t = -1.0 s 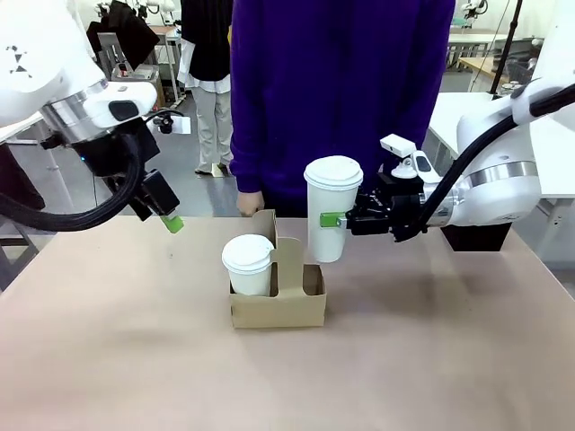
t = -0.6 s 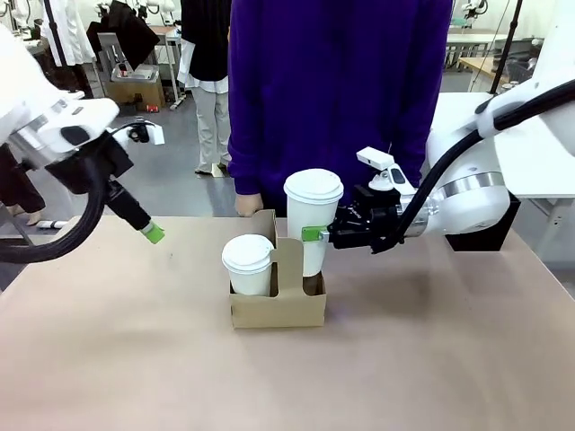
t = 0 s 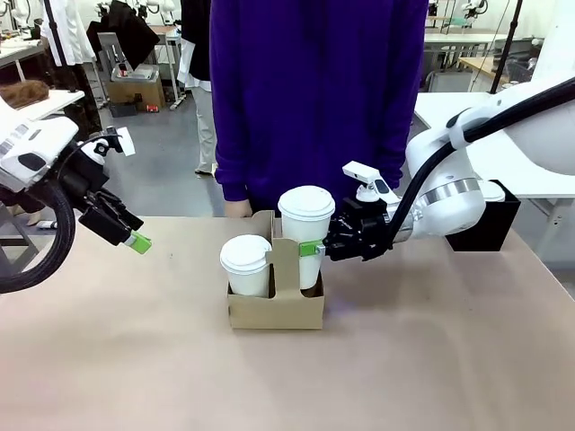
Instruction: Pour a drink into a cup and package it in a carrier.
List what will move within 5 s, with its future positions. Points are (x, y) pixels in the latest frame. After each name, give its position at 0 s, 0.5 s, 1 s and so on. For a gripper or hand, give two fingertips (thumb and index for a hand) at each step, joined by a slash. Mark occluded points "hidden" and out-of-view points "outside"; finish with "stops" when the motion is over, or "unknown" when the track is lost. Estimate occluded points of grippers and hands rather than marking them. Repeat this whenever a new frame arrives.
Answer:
white lidded paper cup: (305, 238) (305, 250) (306, 262) (306, 269) (306, 272) (306, 274) (306, 274) (306, 274) (306, 274) (306, 274) (353, 217)
white lidded paper cup: (249, 276) (250, 276) (251, 276) (252, 276) (253, 276) (253, 276) (253, 276) (253, 276) (253, 276) (253, 276) (319, 220)
brown cardboard cup carrier: (275, 283) (276, 283) (278, 282) (279, 282) (279, 282) (279, 282) (279, 282) (279, 282) (279, 282) (279, 282) (334, 226)
hand on the left: (250, 216)/(243, 221) (248, 218)/(241, 223) (248, 217)/(240, 222) (248, 215)/(240, 220) (249, 214)/(242, 219) (251, 214)/(244, 218) (259, 212)/(252, 218) (265, 208)/(257, 215) (274, 200)/(267, 208) (275, 174)/(267, 182) (337, 139)/(334, 145)
hand on the right: outside outside outside (370, 214)/(375, 218) outside outside (370, 215)/(376, 220) (375, 216)/(381, 220) (378, 213)/(382, 217) (361, 206)/(359, 214) outside
robot's right gripper: (283, 233)/(299, 250) (284, 243)/(300, 259) (286, 256)/(304, 272) (286, 267)/(306, 282) (290, 261)/(314, 281) (319, 242)/(340, 264) (376, 229)/(385, 249) (459, 244)/(451, 255) (485, 256)/(472, 264) stops

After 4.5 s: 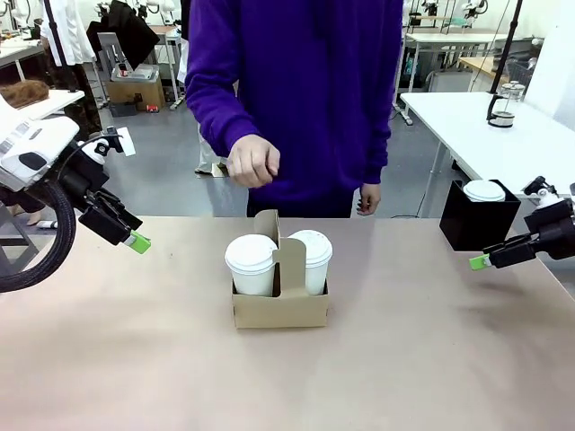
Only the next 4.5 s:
white lidded paper cup: (306, 274) (353, 217) (399, 161) (446, 104) (481, 107) (516, 110) stops
white lidded paper cup: (253, 276) (319, 220) (384, 165) (449, 110) (482, 111) (516, 112) stops
brown cardboard cup carrier: (279, 282) (334, 226) (389, 171) (444, 115) (484, 115) (524, 115) stops
hand on the left: (275, 174)/(267, 182) (337, 139)/(334, 145) (399, 105)/(401, 107) (461, 70)/(468, 70) (503, 79)/(509, 79) (544, 87)/(551, 89) (502, 109)/(500, 117) (451, 141)/(448, 150) (388, 187)/(395, 190) (401, 185)/(409, 188)

